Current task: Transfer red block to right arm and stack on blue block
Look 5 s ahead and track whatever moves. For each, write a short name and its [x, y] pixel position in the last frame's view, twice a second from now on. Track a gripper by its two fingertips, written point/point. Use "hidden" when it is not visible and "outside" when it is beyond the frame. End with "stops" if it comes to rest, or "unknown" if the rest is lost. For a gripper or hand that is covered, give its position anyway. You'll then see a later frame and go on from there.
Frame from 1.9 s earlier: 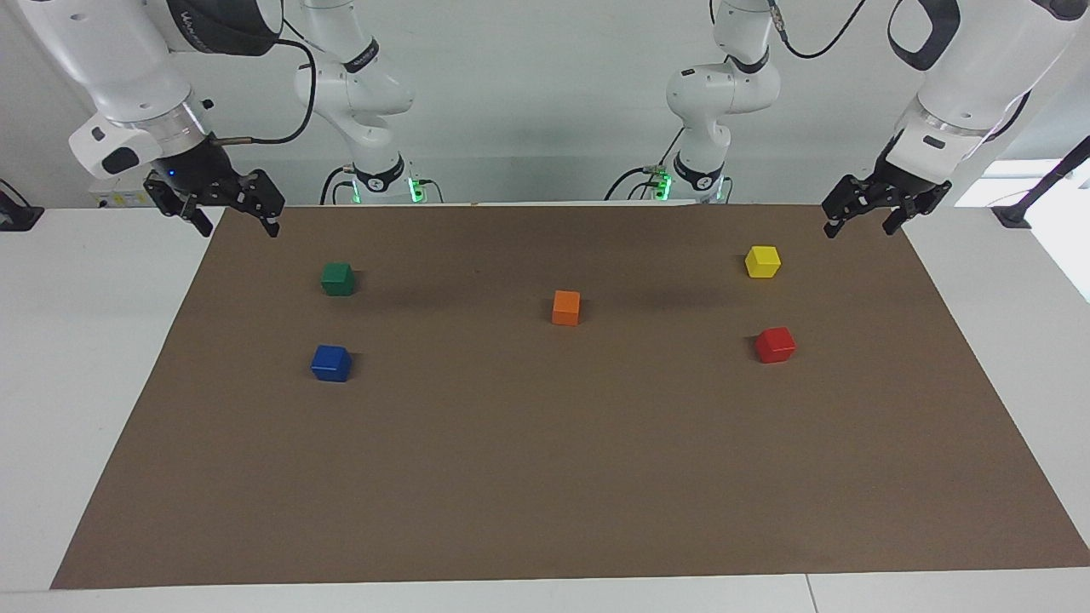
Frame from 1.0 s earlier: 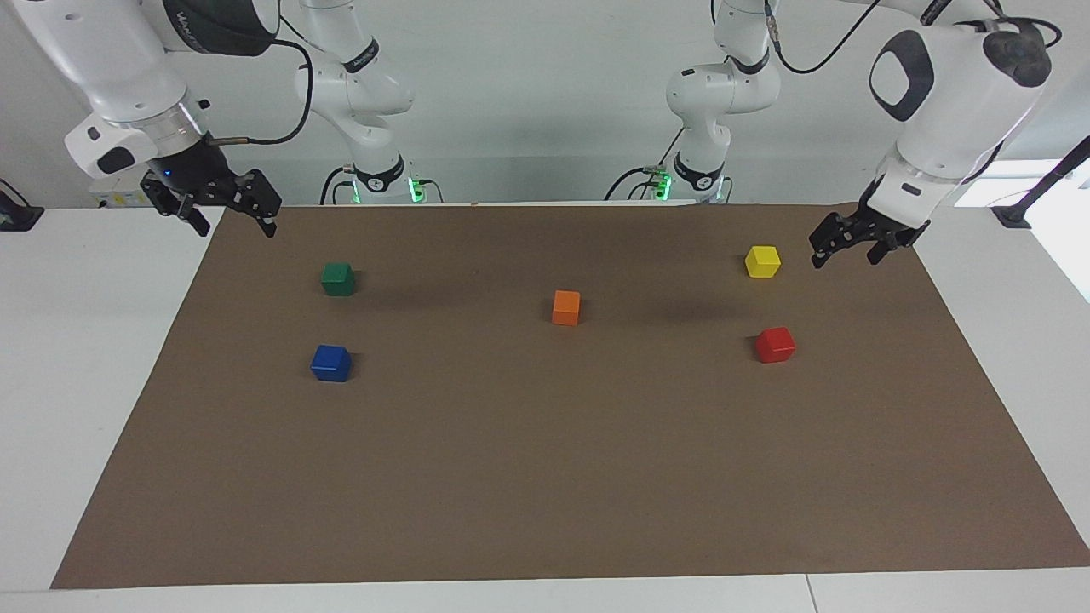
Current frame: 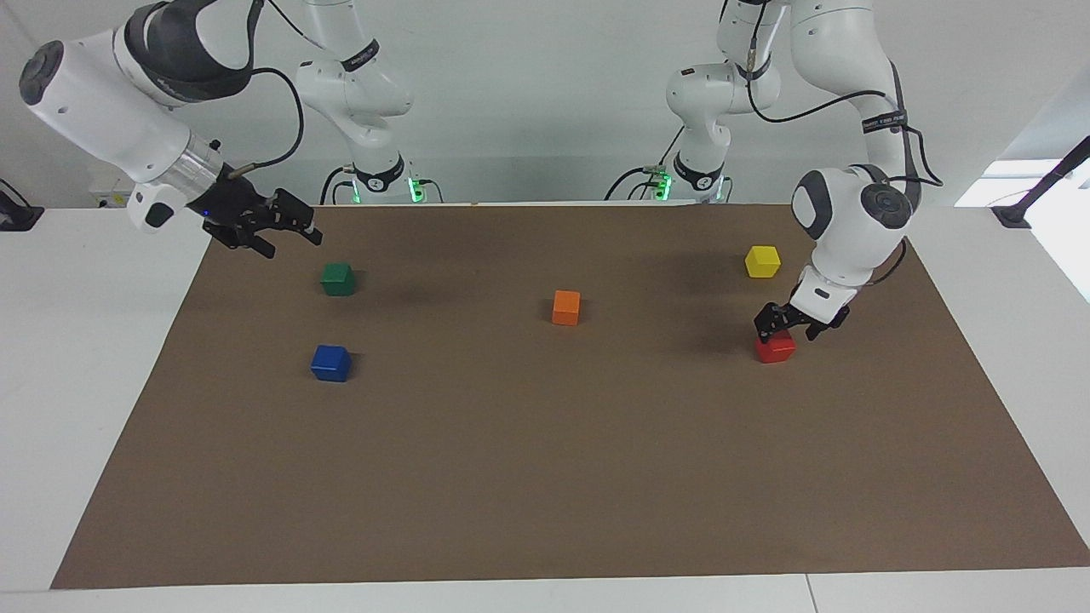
red block: [775, 346] [774, 345] [768, 325] [734, 239] [653, 183] [622, 180] [615, 180] stops
robot's left gripper: [763, 341]/[807, 337] [751, 348]/[789, 344] [752, 337]/[773, 329] [715, 236]/[733, 223] [632, 187]/[639, 167] [608, 197]/[607, 175] [602, 197]/[599, 174] stops
robot's right gripper: [278, 256]/[320, 242] [332, 288]/[360, 266] [390, 295]/[407, 262] [434, 319]/[441, 284] [482, 317]/[483, 277] [518, 293]/[508, 250] [541, 272]/[523, 234] [570, 244]/[545, 212] [592, 225]/[562, 196] [598, 215]/[564, 186] [612, 206]/[578, 179]

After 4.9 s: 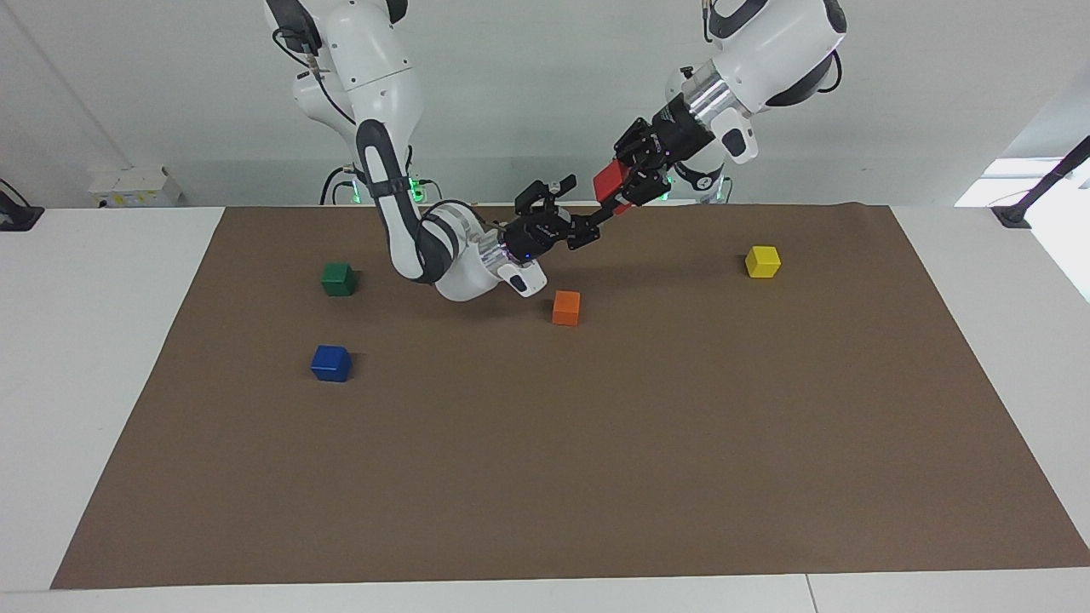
red block: [615, 187] [611, 189] [608, 186] [605, 184] [605, 184] [605, 182] [607, 184] [603, 197] [585, 234] [554, 243] [486, 267]
robot's left gripper: [603, 205]/[599, 182] [601, 207]/[596, 184] [597, 206]/[591, 182] [595, 205]/[589, 181] [595, 203]/[589, 179] [594, 199]/[587, 167] [651, 173]/[640, 136] [751, 196]/[738, 165] [790, 232]/[802, 204] [829, 249]/[862, 223] [835, 268]/[880, 245]
robot's right gripper: [611, 207]/[577, 179] [620, 200]/[584, 173] [623, 196]/[589, 170] [624, 195]/[594, 171] [623, 189]/[602, 173] [623, 188]/[601, 171] [623, 189]/[601, 172] [620, 212]/[600, 193] [597, 246]/[587, 224] [554, 256]/[555, 229] [485, 278]/[494, 252]

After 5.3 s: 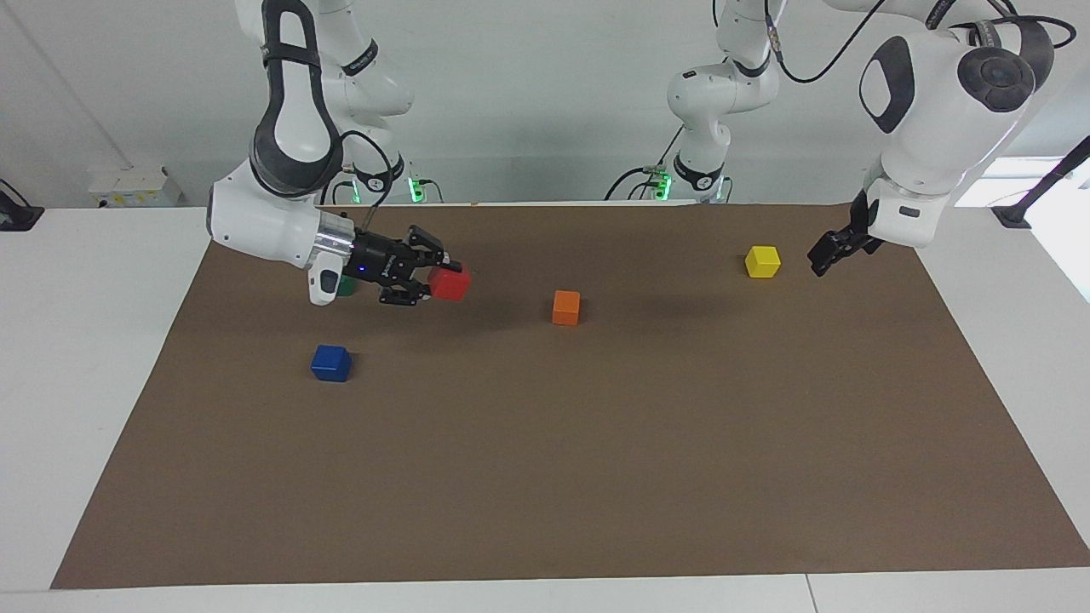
red block: [448, 281] [387, 296] [324, 312] [320, 323] [314, 345] [313, 346] [315, 348] [310, 350] [313, 349] stops
robot's right gripper: [448, 293]/[461, 270] [381, 304]/[405, 289] [310, 319]/[341, 312] [300, 347]/[331, 343] [299, 350]/[329, 349] [301, 351]/[331, 351] [300, 355]/[330, 355] [298, 354]/[327, 355] [301, 353]/[330, 354] [306, 353]/[335, 354] [295, 349]/[344, 351]

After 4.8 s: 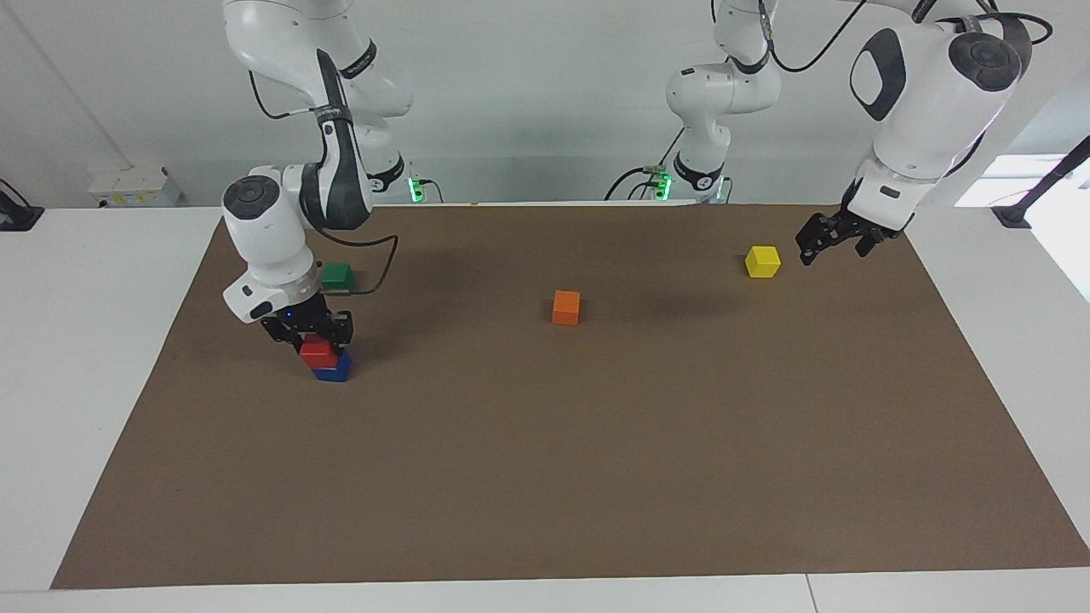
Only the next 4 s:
robot's right gripper: [300, 351]/[341, 352] [285, 344]/[336, 347] [252, 296]/[309, 301] [233, 241]/[296, 242] [202, 236]/[262, 239] stops

